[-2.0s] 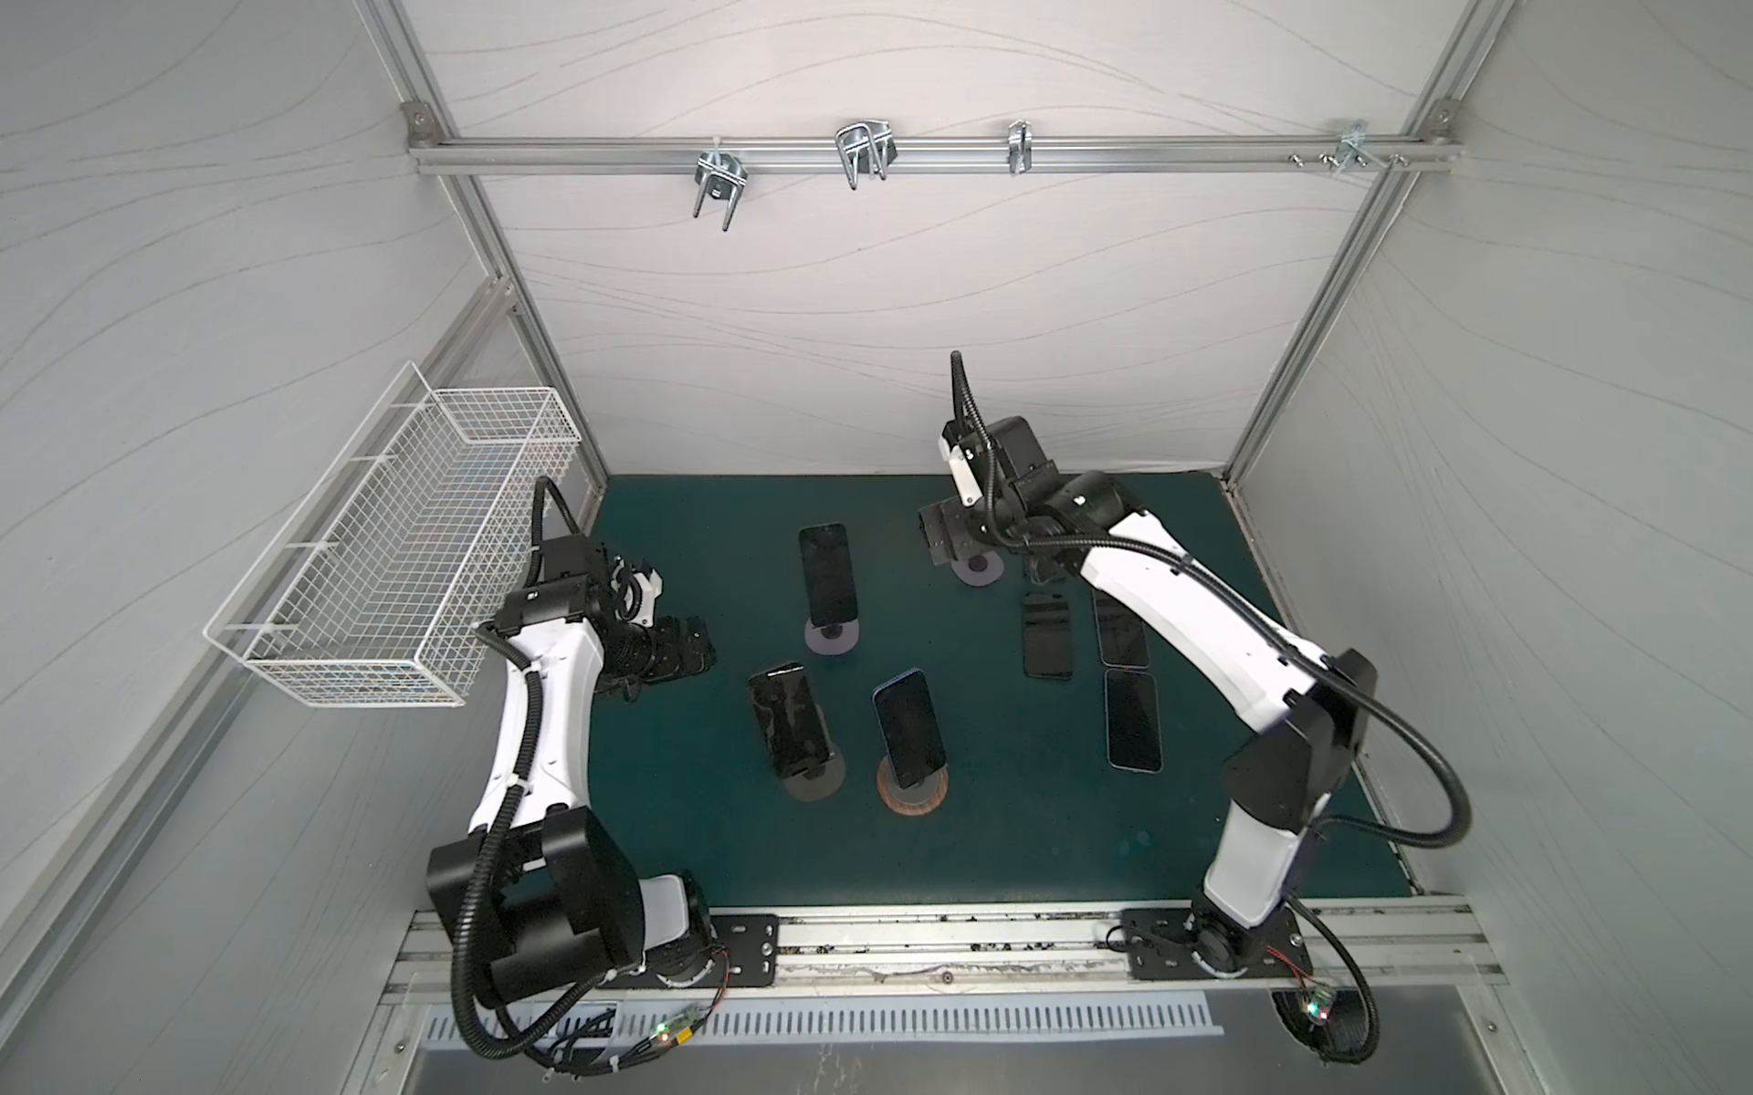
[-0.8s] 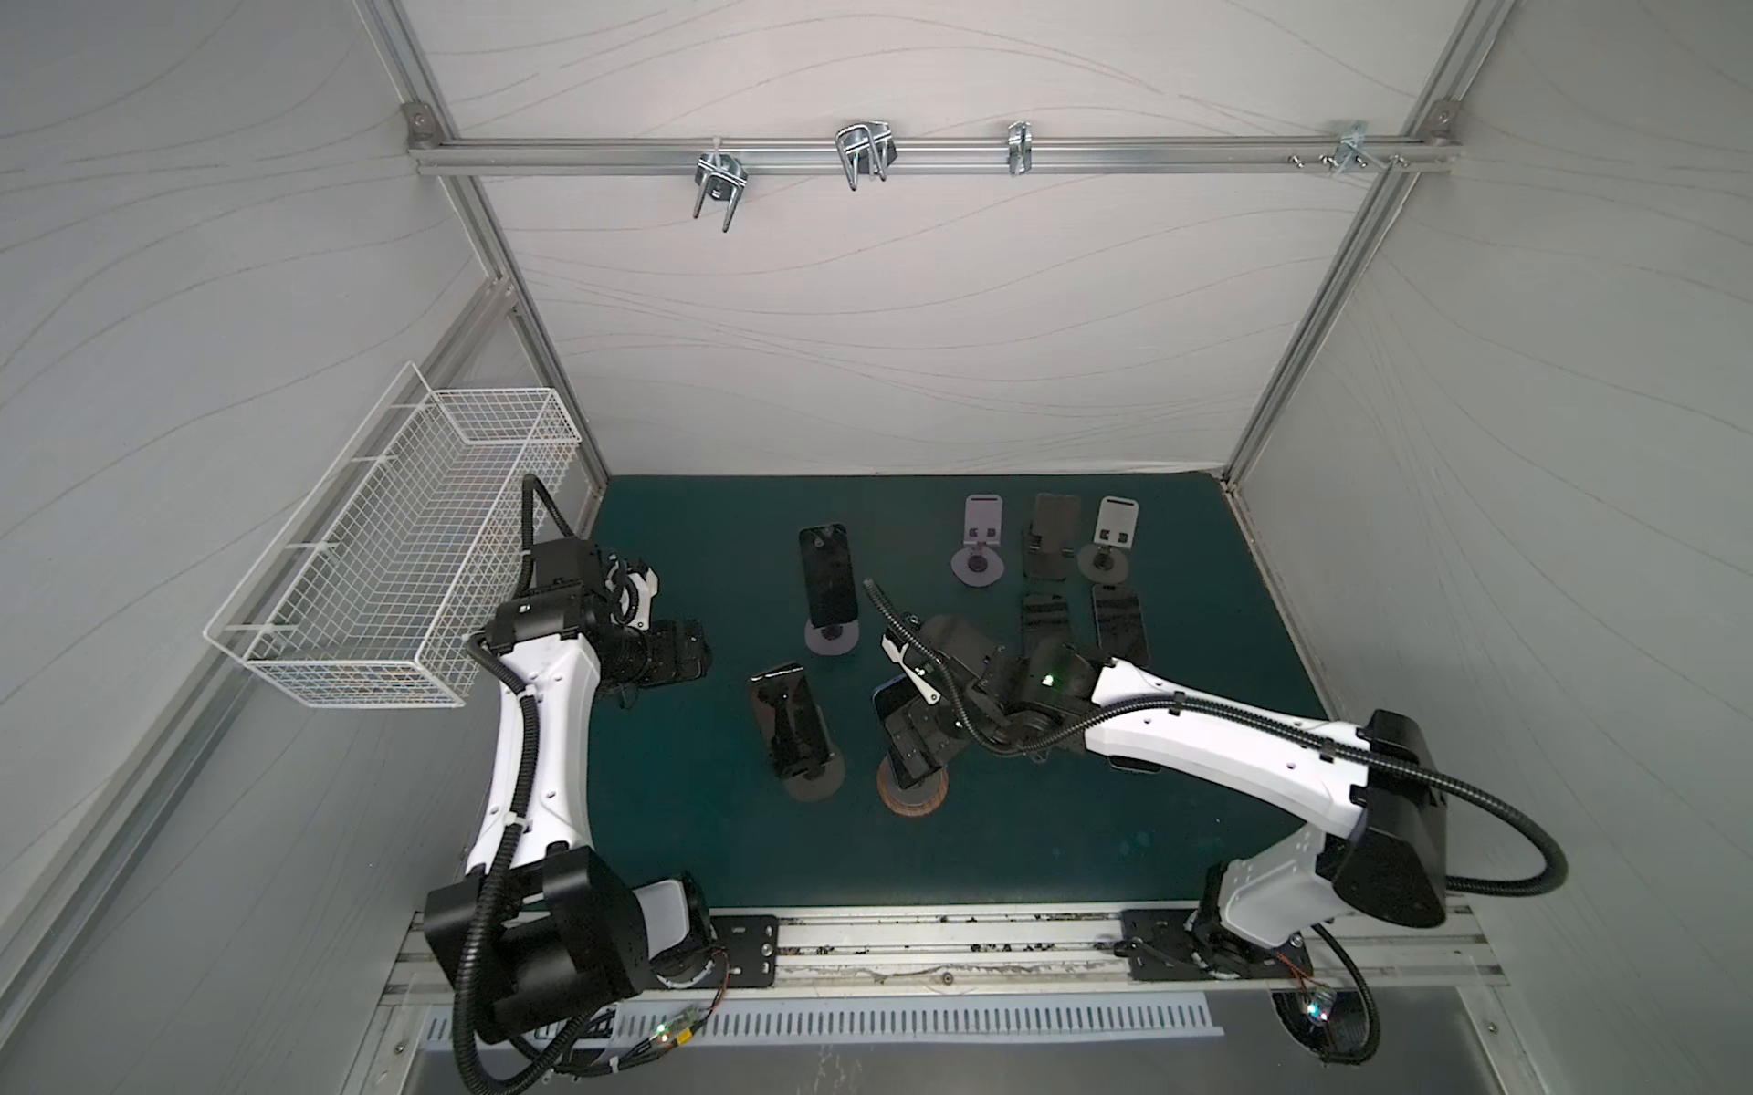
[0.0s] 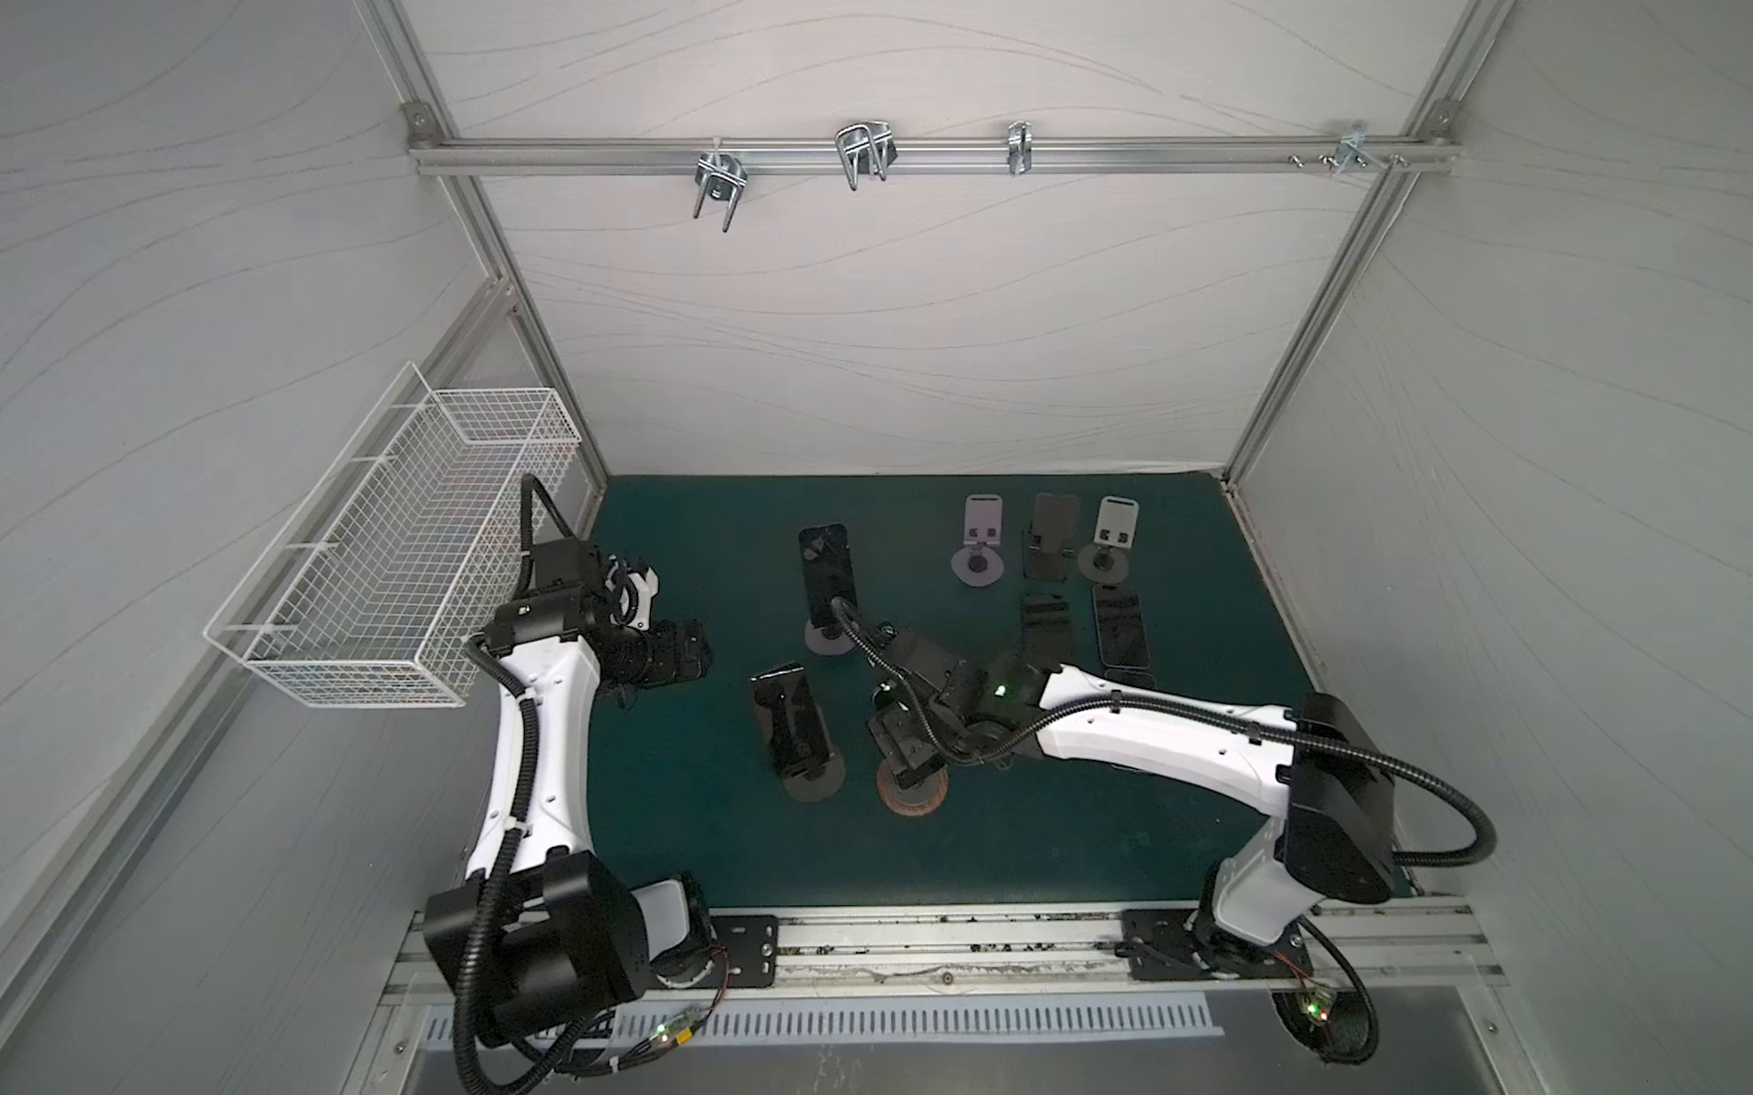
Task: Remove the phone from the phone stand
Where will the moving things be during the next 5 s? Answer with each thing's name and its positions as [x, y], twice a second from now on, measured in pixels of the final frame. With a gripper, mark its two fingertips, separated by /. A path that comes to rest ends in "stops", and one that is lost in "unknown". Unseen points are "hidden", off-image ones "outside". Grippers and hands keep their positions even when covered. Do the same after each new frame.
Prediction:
black phone with blue edge: [909, 725] [915, 728] [1041, 720] [1054, 746] stops
right gripper: [876, 736]/[915, 780] [887, 739]/[920, 783] [1016, 725]/[1068, 725] [1029, 733]/[1086, 738] [1020, 734]/[1085, 737] [1019, 736]/[1087, 739] [1021, 721]/[1085, 724] [944, 730]/[966, 778] [895, 769]/[925, 811] [882, 766]/[912, 802] [893, 730]/[919, 761]

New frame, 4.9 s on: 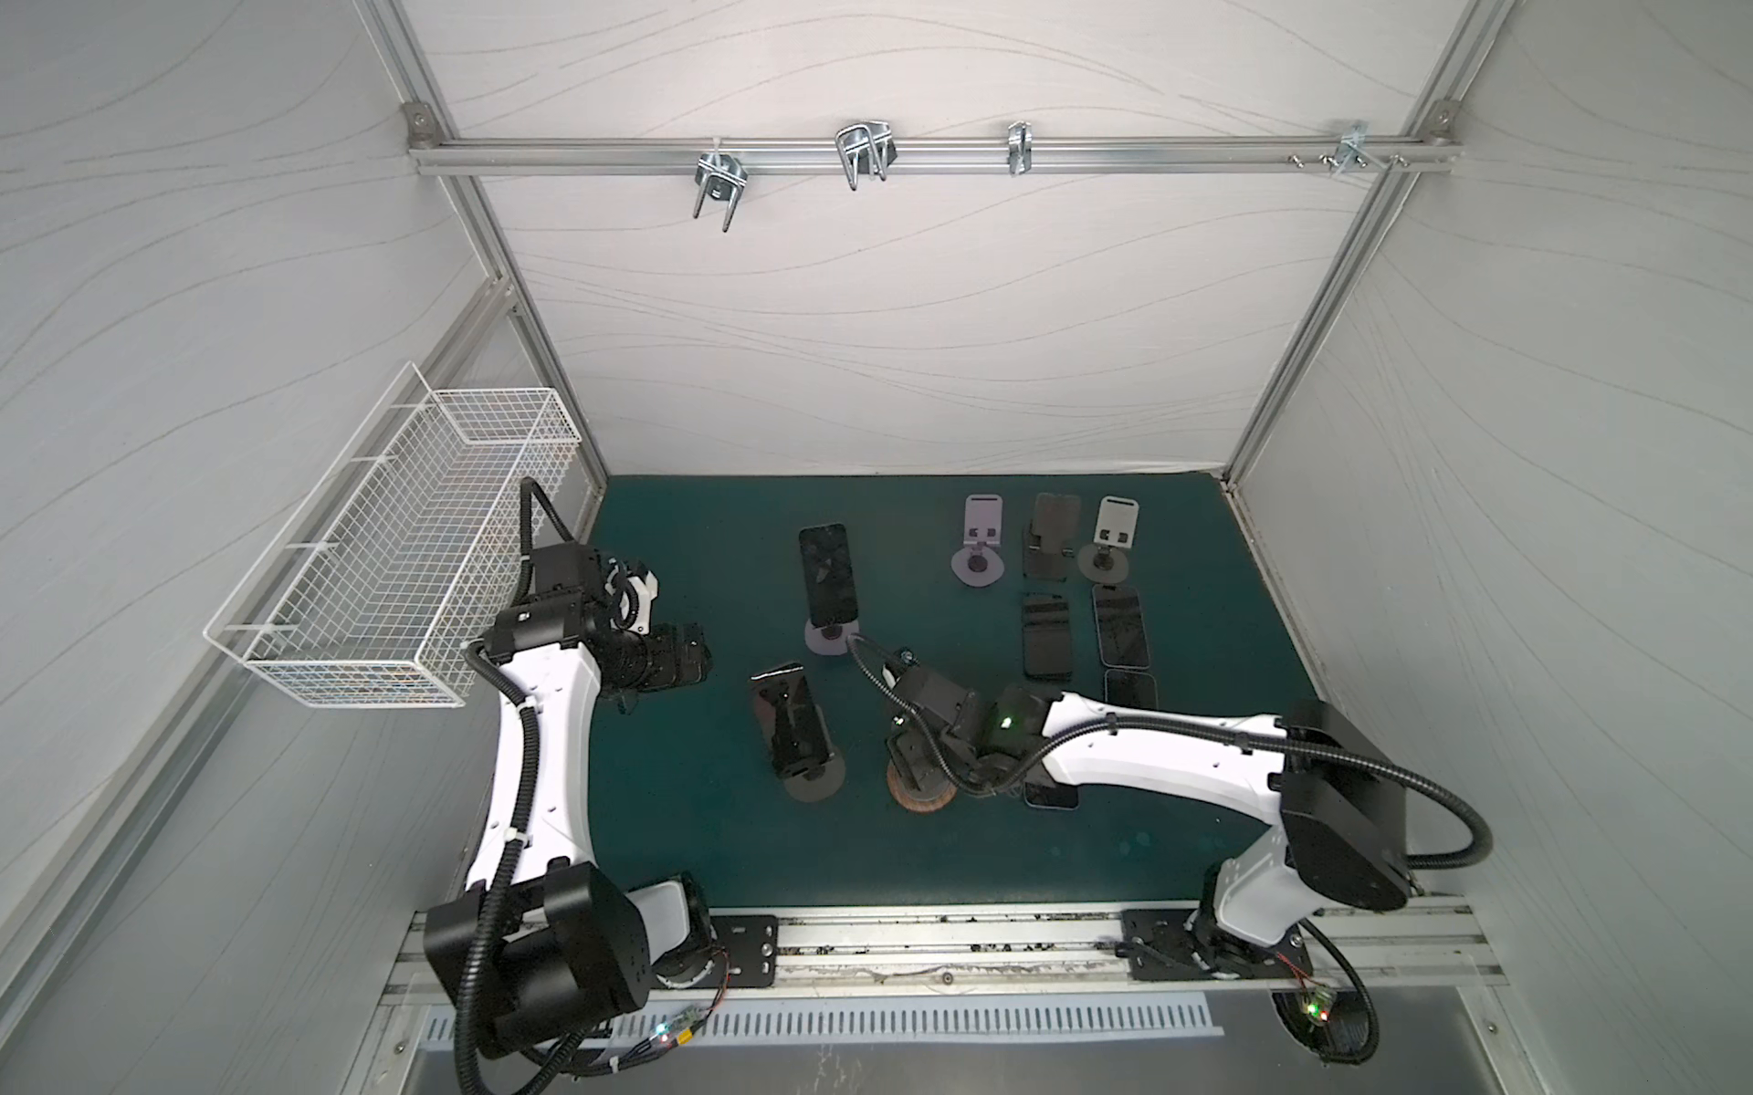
grey phone stand with wooden base: [920, 756] [914, 632] [903, 558] stops
right gripper: [893, 756]/[920, 788] [895, 626]/[913, 652] [884, 548]/[900, 572] [886, 540]/[902, 569] [885, 535]/[903, 570] [852, 596]/[872, 640] [785, 703]/[813, 749] [742, 714]/[778, 766] [734, 731]/[789, 772] stops

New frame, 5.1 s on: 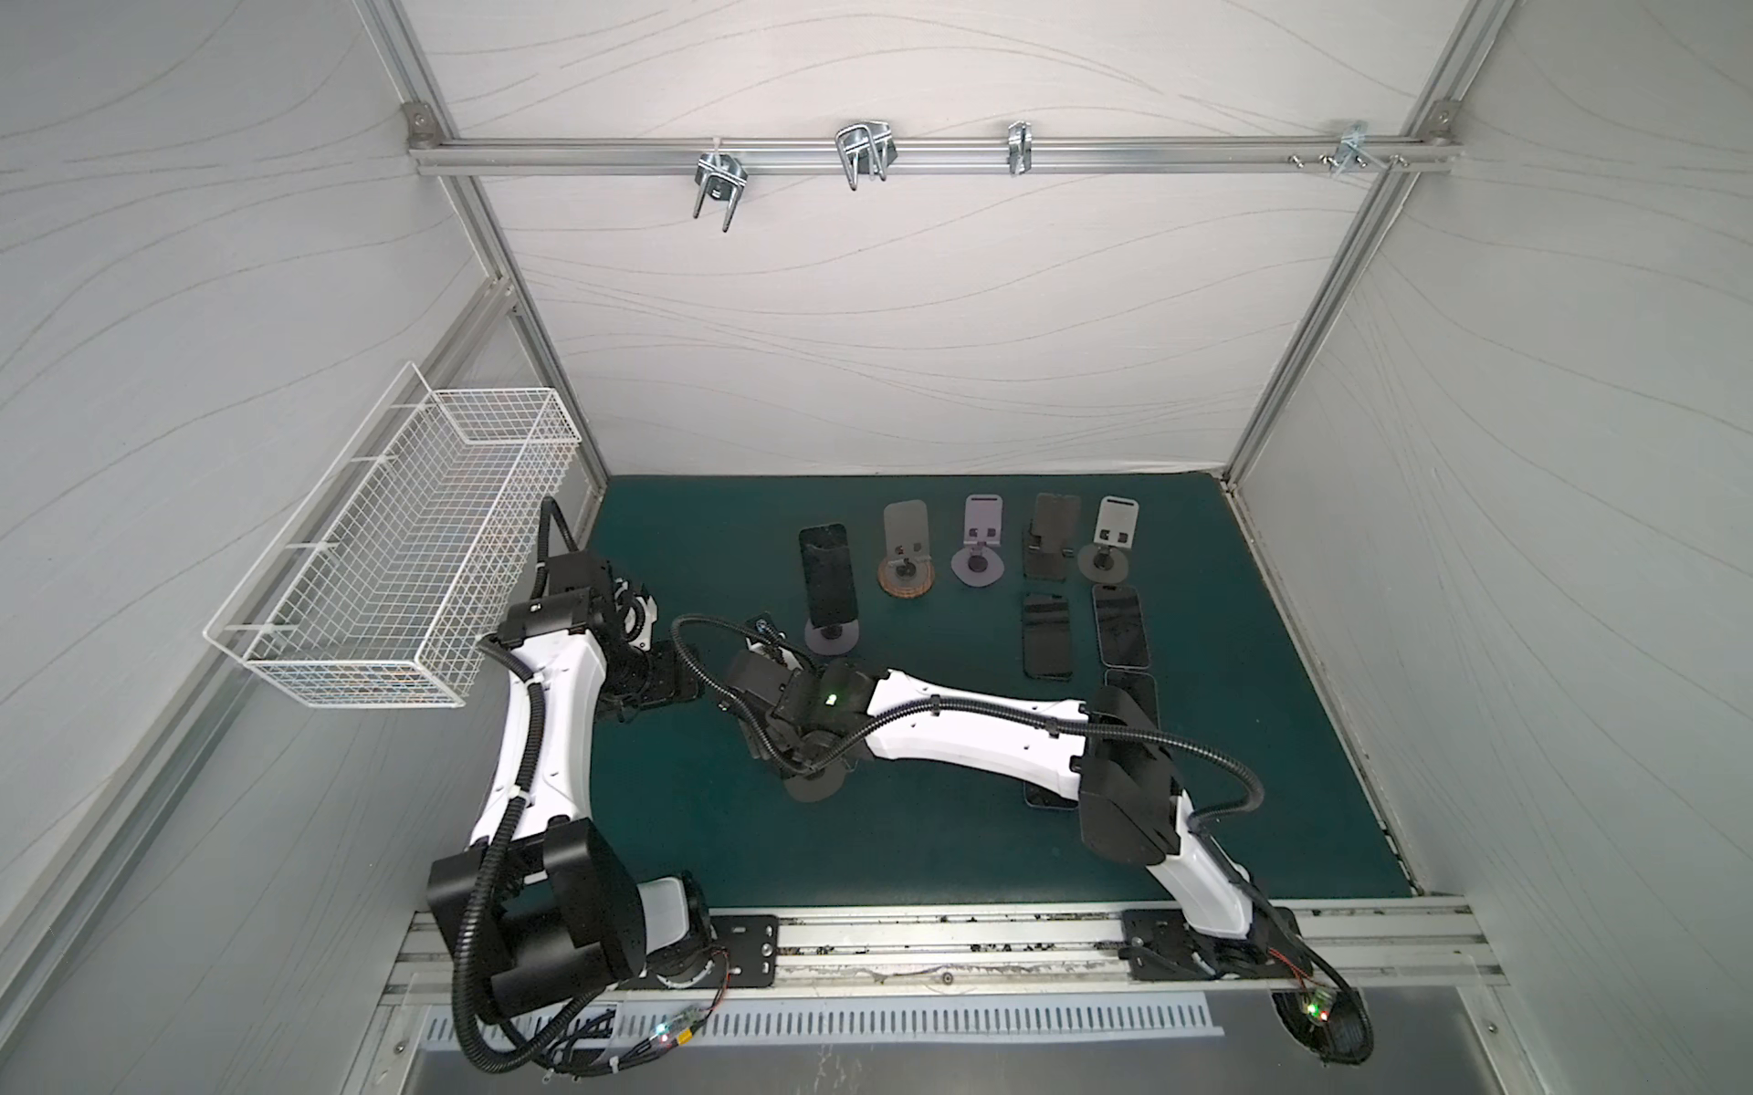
glossy black phone: [789, 720] [864, 710] [953, 718] [968, 742] [980, 761] stops
right gripper: [748, 734]/[800, 766] [830, 725]/[884, 736] [920, 730]/[978, 730] [935, 741]/[996, 741] [947, 750]/[1011, 750] [943, 752]/[1012, 752] [932, 737]/[1003, 737] [881, 652]/[931, 663] [815, 589]/[858, 612] [794, 587]/[857, 587] [808, 579]/[869, 579]

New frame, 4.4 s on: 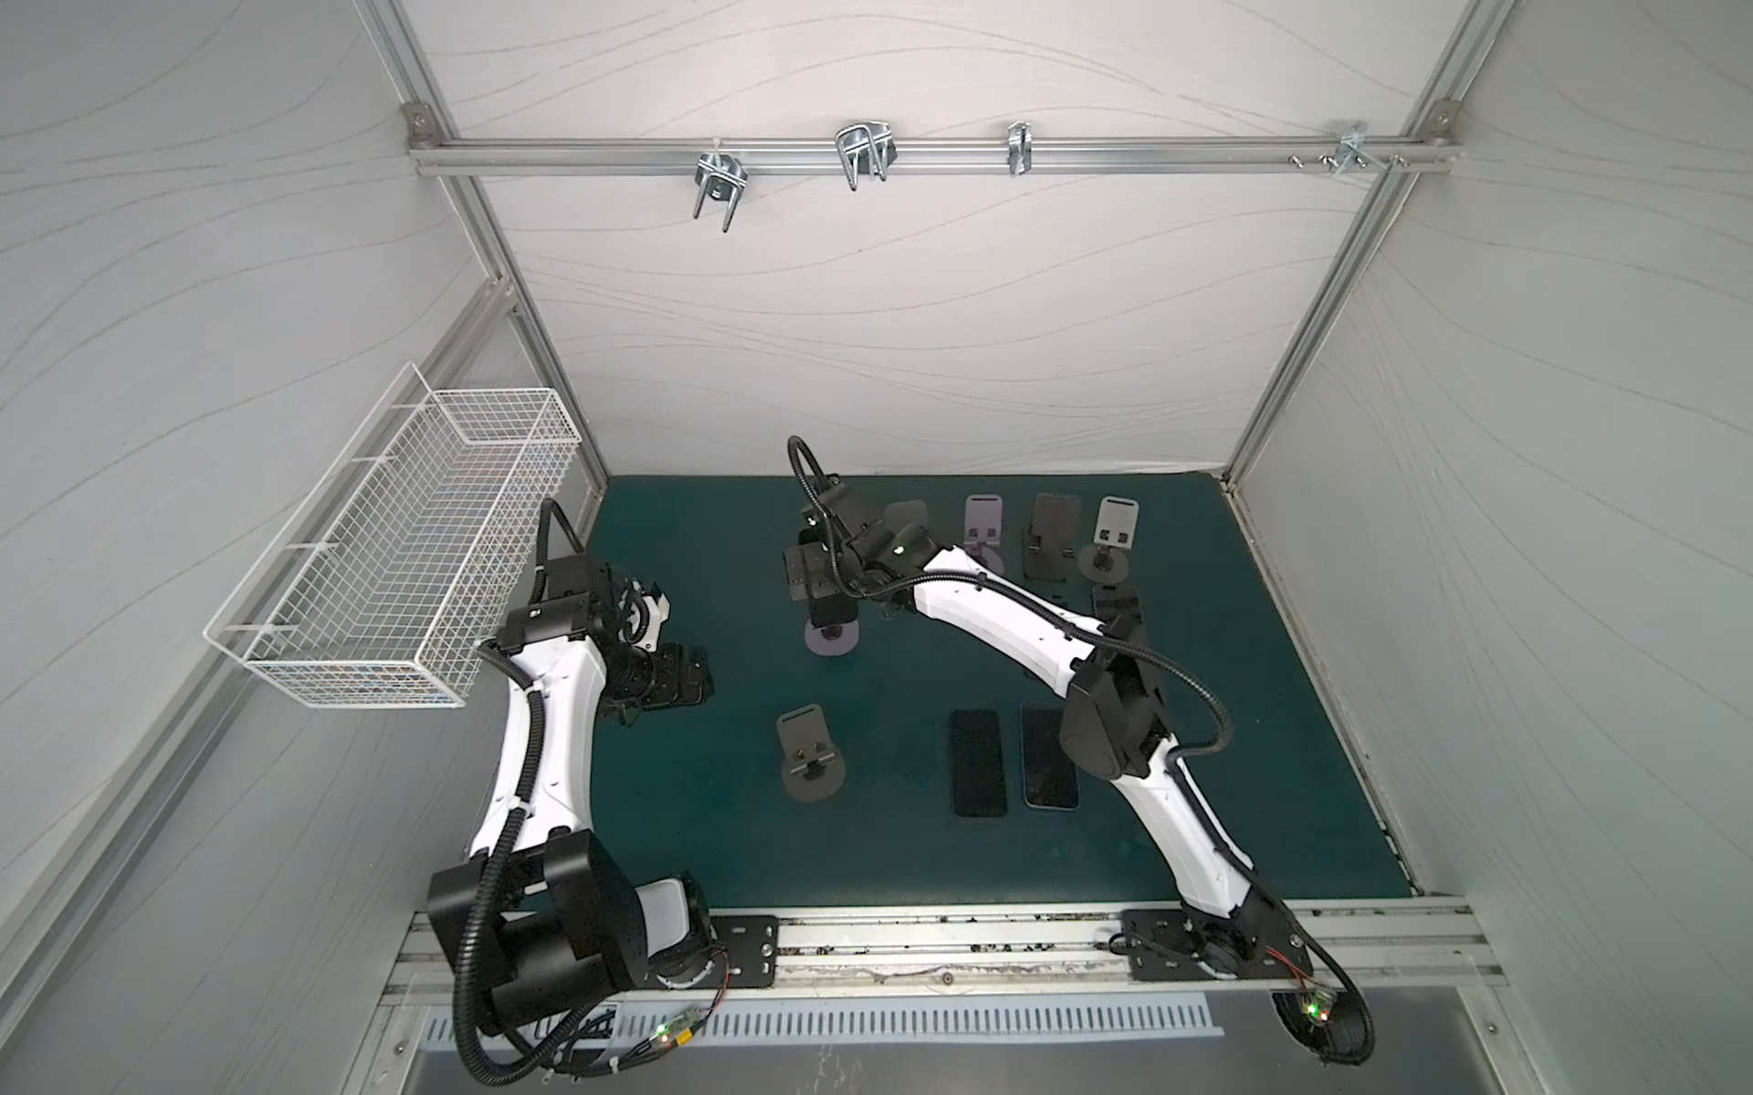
black phone: [827, 575] [839, 569] [851, 563] [882, 567] [964, 604] [973, 633] [977, 649] stops
left gripper: [712, 690]/[707, 654] [713, 690]/[707, 654] [714, 690]/[707, 654] [715, 690]/[707, 654] [718, 689]/[710, 652] [720, 688]/[711, 652] [720, 687]/[712, 651] [720, 687]/[712, 649] [721, 679]/[712, 641] [722, 640]/[712, 604] [737, 638]/[729, 602]
right gripper: [792, 589]/[855, 589] [805, 581]/[866, 581] [819, 573]/[878, 573] [853, 573]/[910, 573] [939, 600]/[994, 600] [946, 623]/[1003, 623] [950, 634]/[1008, 634] [948, 633]/[1008, 633] [963, 616]/[1017, 622] [1042, 575]/[1059, 609] [1145, 600]/[1145, 649]

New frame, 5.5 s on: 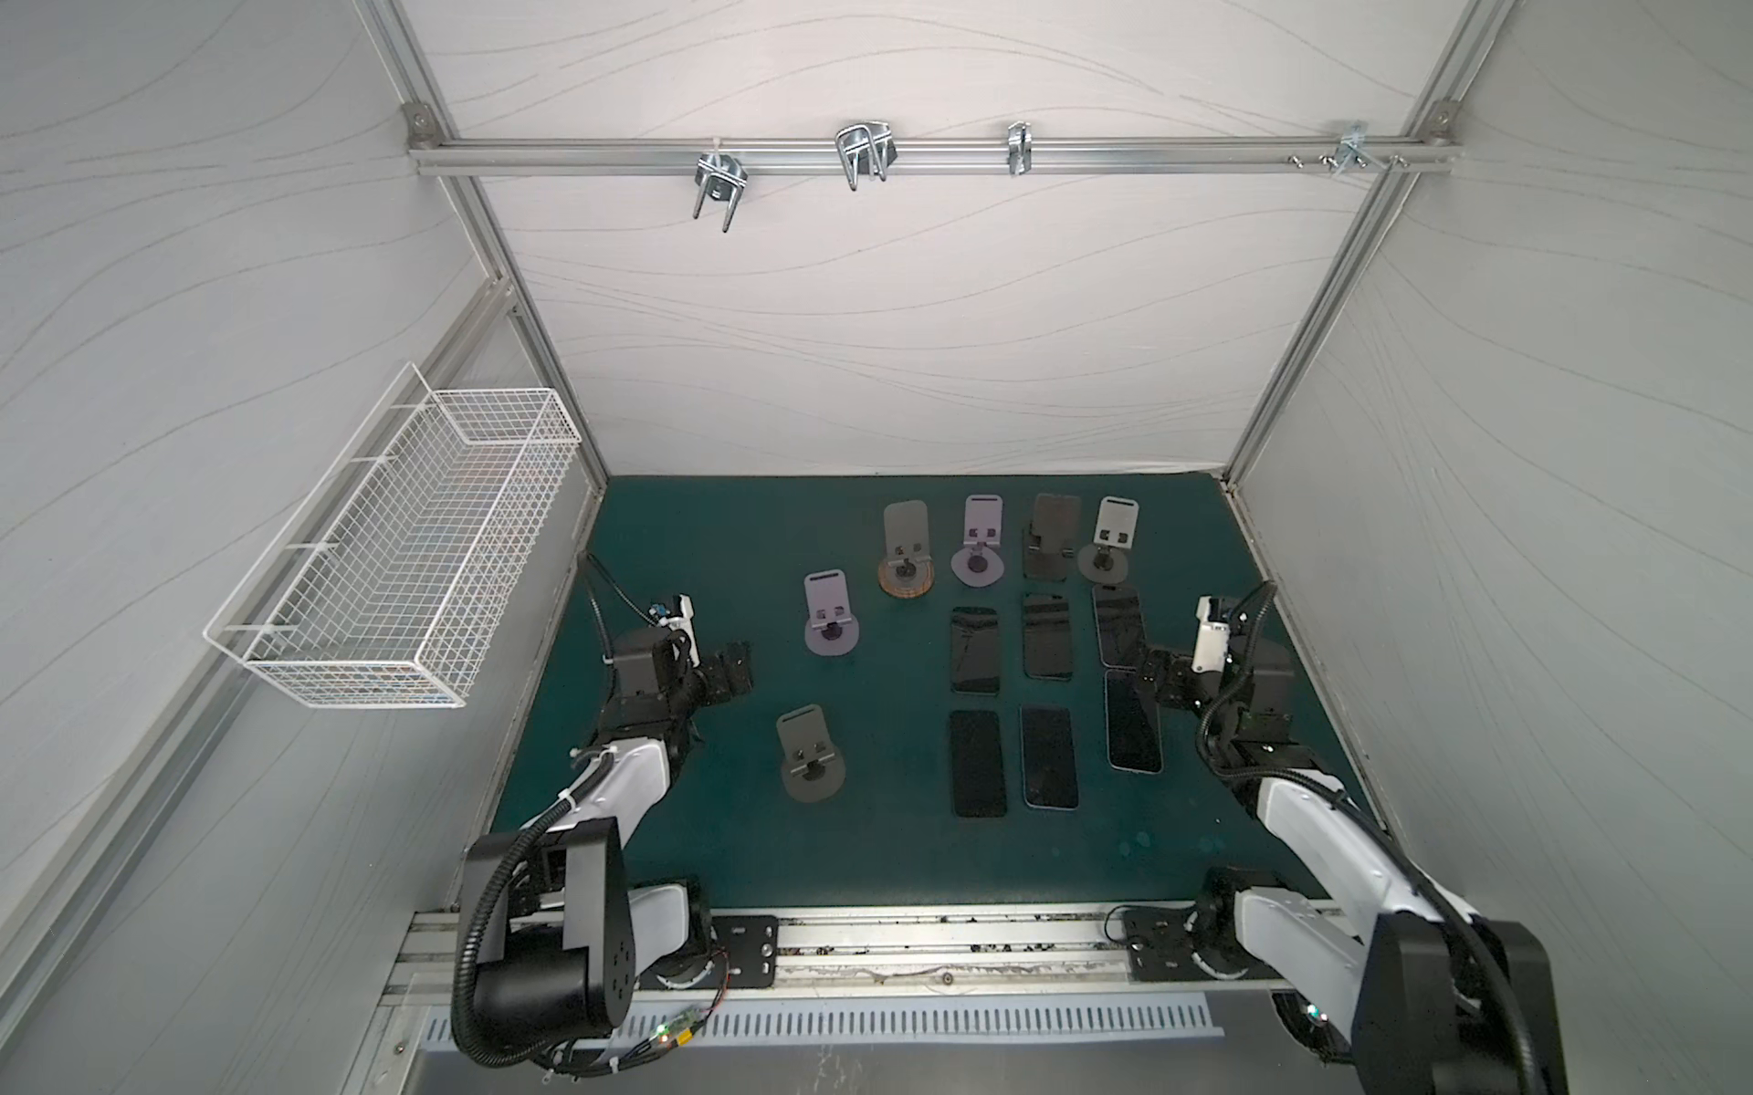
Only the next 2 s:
right gripper: [1139, 654]/[1139, 693] [1126, 627]/[1126, 662] [1107, 637]/[1107, 673] stops

